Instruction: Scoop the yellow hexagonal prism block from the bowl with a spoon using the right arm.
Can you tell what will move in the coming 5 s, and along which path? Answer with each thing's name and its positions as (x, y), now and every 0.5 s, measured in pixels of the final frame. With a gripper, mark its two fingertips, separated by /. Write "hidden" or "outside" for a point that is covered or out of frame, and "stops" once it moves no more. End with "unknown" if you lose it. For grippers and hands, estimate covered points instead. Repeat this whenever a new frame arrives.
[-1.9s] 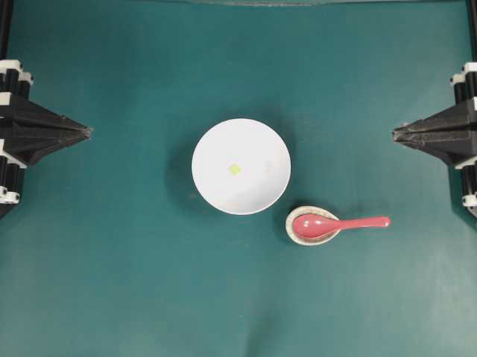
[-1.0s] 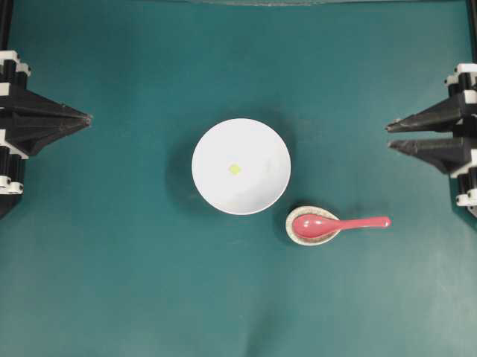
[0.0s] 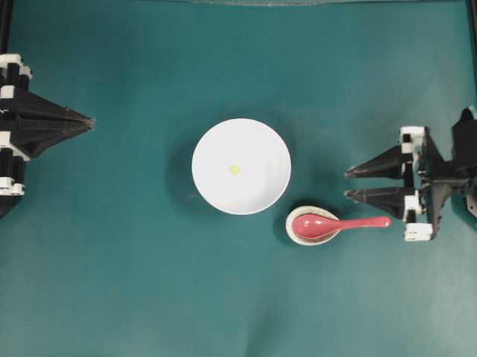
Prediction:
red spoon: (338, 225) (338, 225) (338, 225) (338, 225) (338, 225) (337, 225) (336, 225) (331, 223) (316, 215) (294, 192) (280, 170)
robot's right gripper: (352, 204)/(351, 166) (345, 229)/(345, 191) (350, 237)/(350, 200) (351, 237)/(352, 201) (352, 244)/(352, 207) (353, 244)/(353, 207) (353, 242)/(353, 208) (349, 238)/(349, 213) (339, 227)/(339, 201) (302, 206)/(304, 180) (301, 169)/(304, 145)

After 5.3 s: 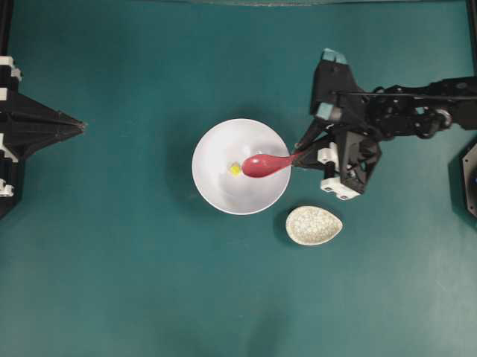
red spoon: (279, 161) (274, 169) (275, 171) (267, 167) (257, 160) (252, 155) (254, 157) (261, 162) (274, 166) (273, 172) (258, 168)
yellow hexagonal block: (235, 170) (235, 170) (235, 170) (230, 167) (223, 162) (228, 166) (239, 175) (240, 177) (241, 176) (241, 176) (228, 173)
robot's right gripper: (295, 172)/(298, 148) (289, 177)/(290, 153) (287, 179)/(289, 156) (283, 175)/(285, 152) (267, 168)/(269, 144) (260, 155)/(263, 132) (261, 163)/(263, 139) (277, 169)/(282, 145) (287, 172)/(293, 149) (284, 178)/(290, 155) (267, 175)/(273, 152)

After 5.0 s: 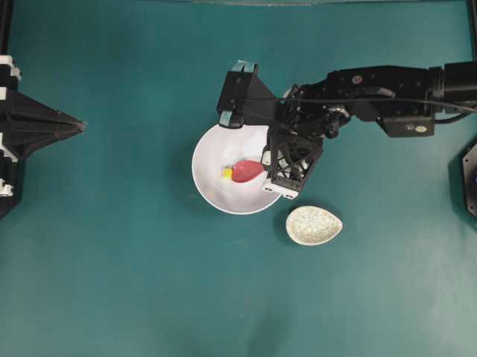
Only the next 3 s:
red spoon: (257, 167) (248, 162) (240, 156) (235, 148) (234, 137) (255, 125) (256, 125)
yellow hexagonal block: (227, 173) (218, 166) (209, 159) (204, 151) (204, 139) (232, 127) (233, 126)
robot's right gripper: (266, 174)/(272, 152) (251, 168)/(256, 144) (244, 163)/(249, 139) (246, 157)/(251, 132) (254, 150)/(257, 122) (281, 141)/(283, 110) (280, 140)/(283, 110)

